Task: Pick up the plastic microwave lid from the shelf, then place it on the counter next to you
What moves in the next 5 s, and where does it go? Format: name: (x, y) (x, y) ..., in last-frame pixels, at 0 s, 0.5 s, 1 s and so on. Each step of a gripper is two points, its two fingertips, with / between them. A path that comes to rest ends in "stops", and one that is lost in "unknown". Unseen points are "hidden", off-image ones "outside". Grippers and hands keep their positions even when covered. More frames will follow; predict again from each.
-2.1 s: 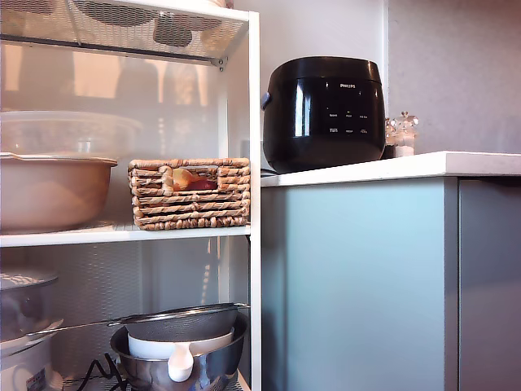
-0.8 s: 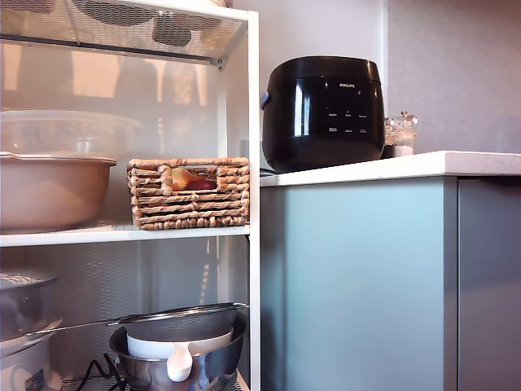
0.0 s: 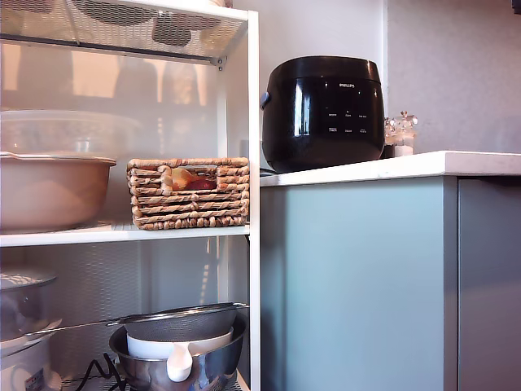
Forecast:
clear plastic microwave lid: (65, 136) (65, 136) (65, 136) (65, 136) (65, 136) (56, 133) (52, 129) (59, 128) (72, 127) (86, 122) (98, 111)
black robot gripper: outside (27, 83)/(32, 79) (56, 110)/(53, 92) (53, 118)/(51, 101) (35, 138)/(34, 121) (34, 137)/(36, 130) (35, 132)/(37, 126) (42, 128)/(44, 122) (56, 126)/(58, 120) (76, 114)/(80, 109) (91, 98)/(95, 94)

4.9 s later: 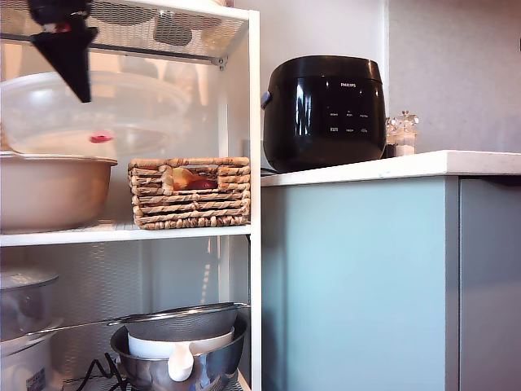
clear plastic microwave lid: (93, 115) (117, 97) (173, 89) (261, 63) (326, 55) (383, 94) (427, 96) (422, 97) (435, 91) (428, 120) (420, 130)
black robot gripper: (85, 102)/(89, 98) (115, 82)/(118, 78) (165, 71)/(169, 67) (252, 41)/(256, 37) (311, 28)/(317, 23) (363, 93)/(367, 88) (403, 111)/(407, 105) (392, 117)/(395, 110) (406, 109)/(408, 100) (412, 119)/(410, 101) (413, 115)/(412, 96)

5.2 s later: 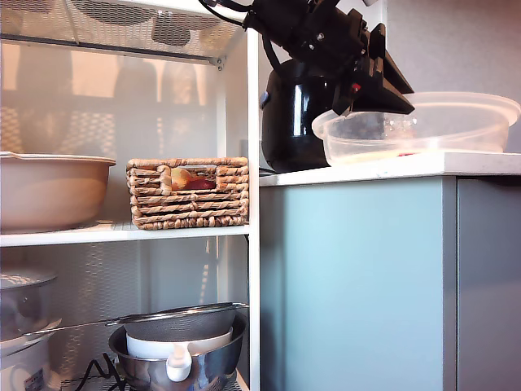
clear plastic microwave lid: (416, 129) (418, 135) (418, 135) (418, 135) (418, 135) (430, 135) (444, 134) (459, 134) stops
black robot gripper: (412, 111)/(412, 93) (419, 121)/(420, 102) (405, 63)/(404, 48) (357, 104)/(360, 93) (309, 146)/(316, 138) (316, 150)/(322, 143) (336, 146)/(341, 139) (357, 141)/(360, 135) (325, 120)/(329, 115) (281, 94)/(285, 90) (241, 72)/(245, 68)

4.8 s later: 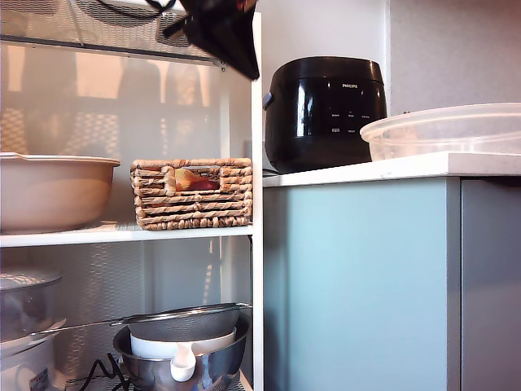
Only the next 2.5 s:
black robot gripper: (254, 79)/(258, 75) (221, 62)/(225, 58) (106, 68)/(110, 64) (11, 82)/(15, 77) outside outside

